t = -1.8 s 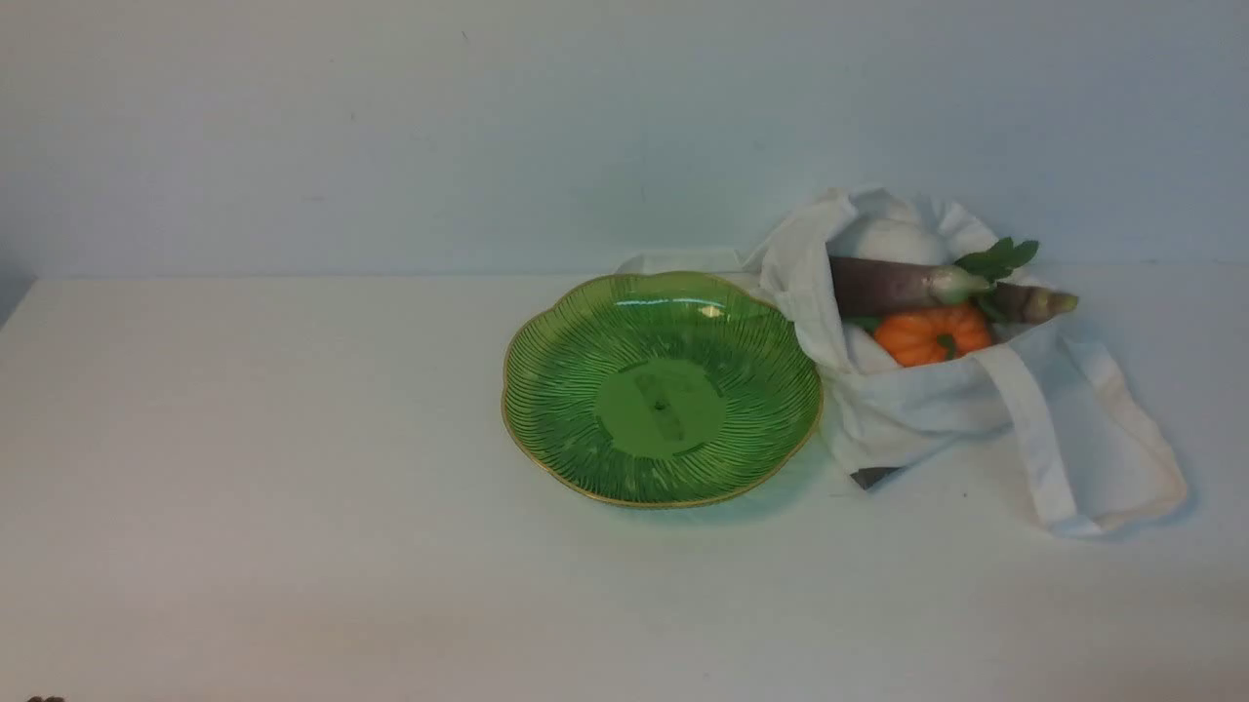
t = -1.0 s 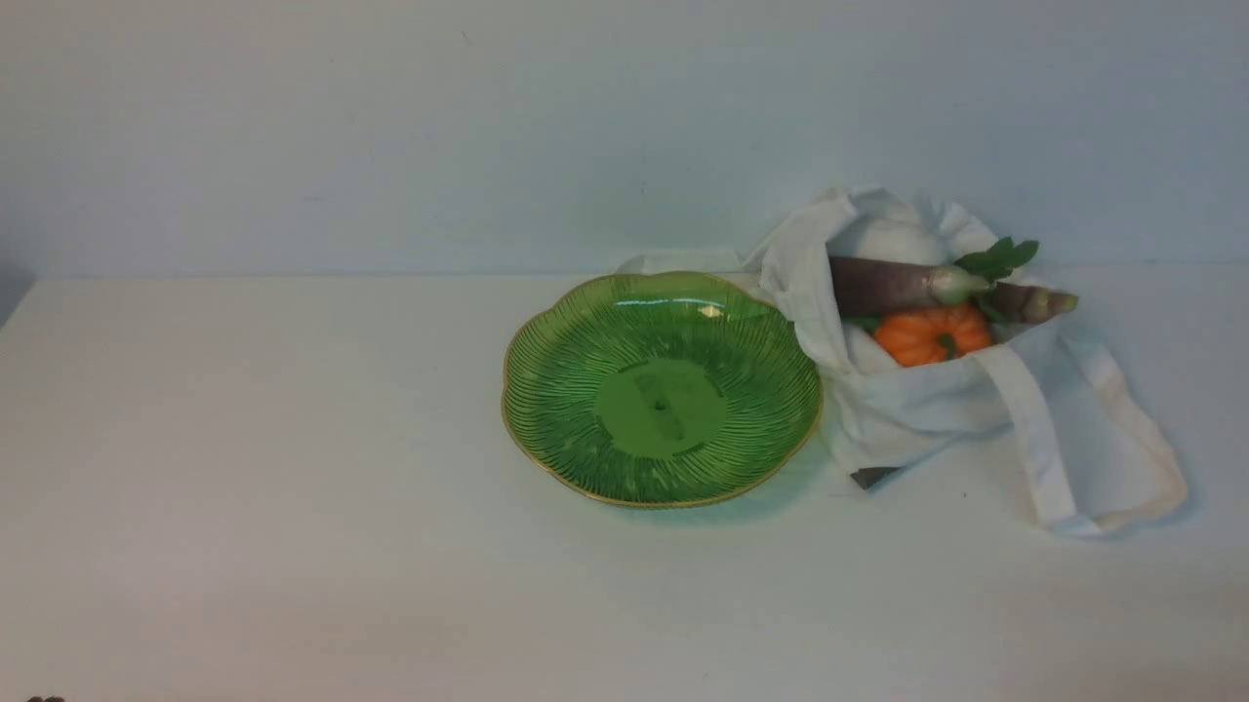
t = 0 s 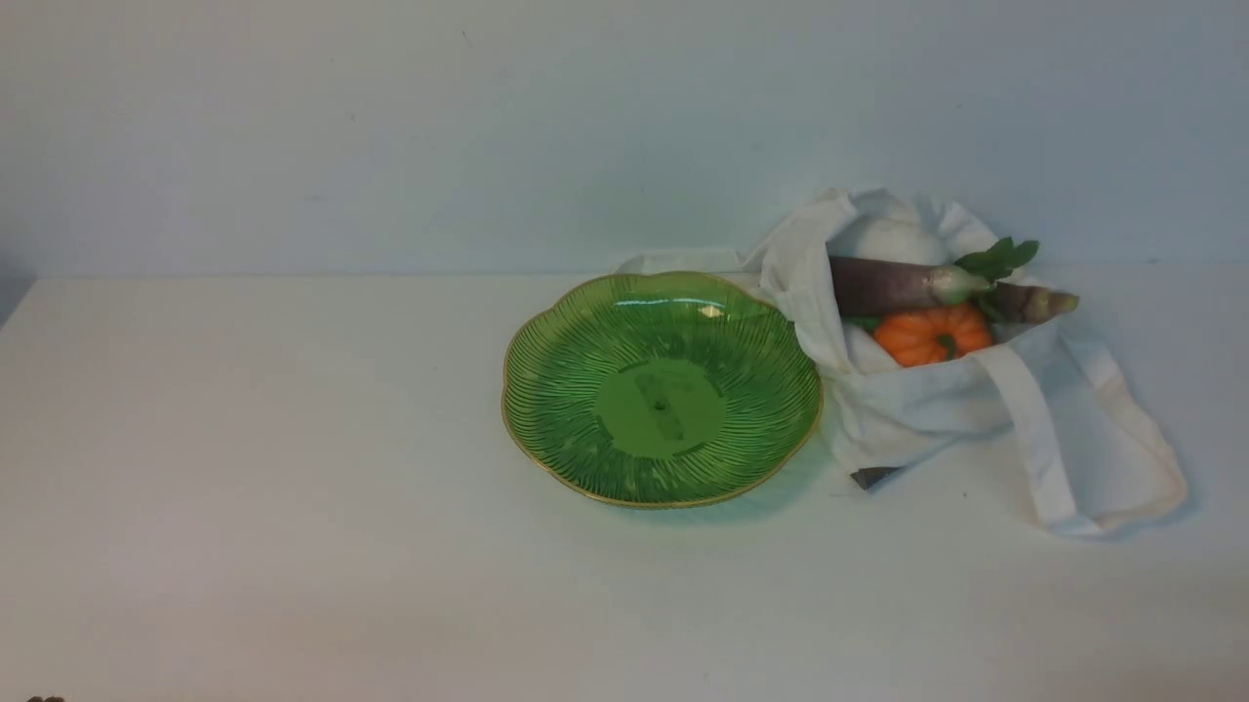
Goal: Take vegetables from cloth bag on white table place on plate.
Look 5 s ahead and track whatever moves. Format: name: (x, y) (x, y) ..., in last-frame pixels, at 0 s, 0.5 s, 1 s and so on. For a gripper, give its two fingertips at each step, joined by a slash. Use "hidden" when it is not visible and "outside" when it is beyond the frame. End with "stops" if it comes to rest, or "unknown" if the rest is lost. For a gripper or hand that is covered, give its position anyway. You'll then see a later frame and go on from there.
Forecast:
purple eggplant: (896, 285) (896, 285) (896, 285) (896, 285) (896, 285) (896, 289) (898, 296) (913, 271) (1042, 160) (748, 306) (694, 364)
robot's right gripper: outside outside outside (1200, 308)/(1200, 308) (1005, 241)/(1031, 240) (917, 282)/(968, 282) (925, 297)/(949, 296) (952, 266)/(976, 262) (1087, 151)/(1122, 151) (738, 304)/(766, 299) (716, 351)/(777, 333)

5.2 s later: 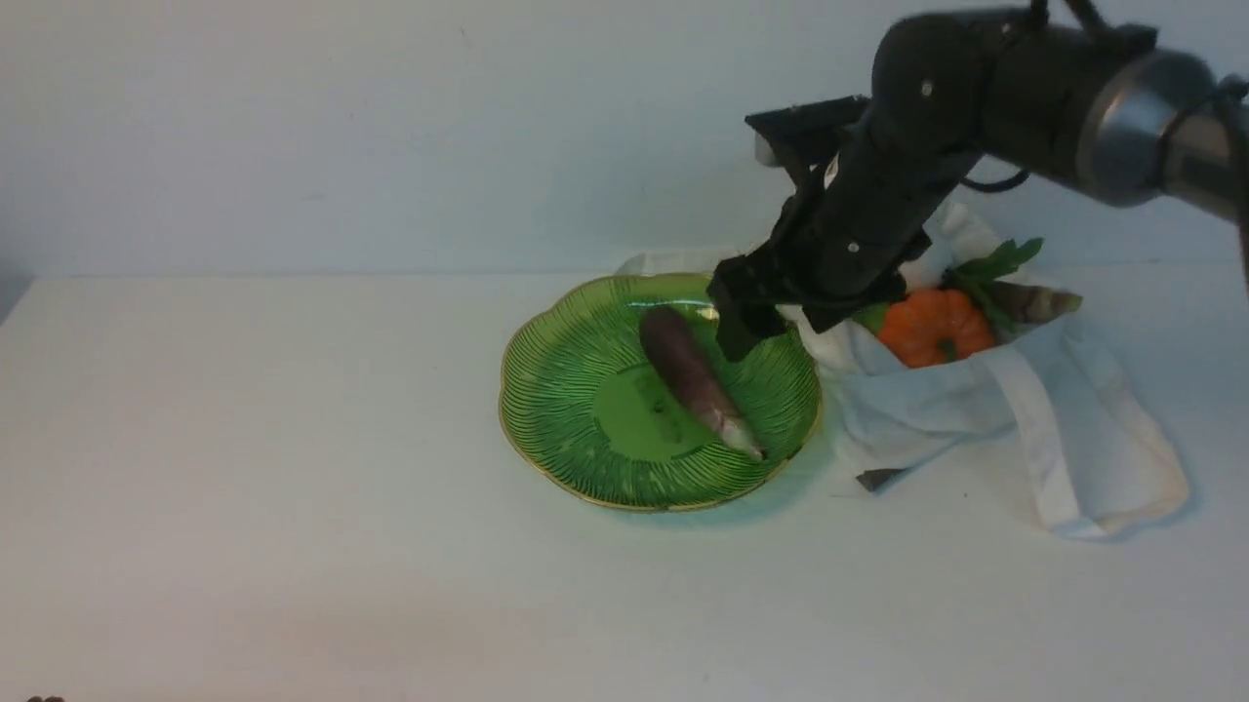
robot's right gripper: (730, 348)/(805, 324) (896, 25)/(902, 23) outside outside outside outside outside outside stops

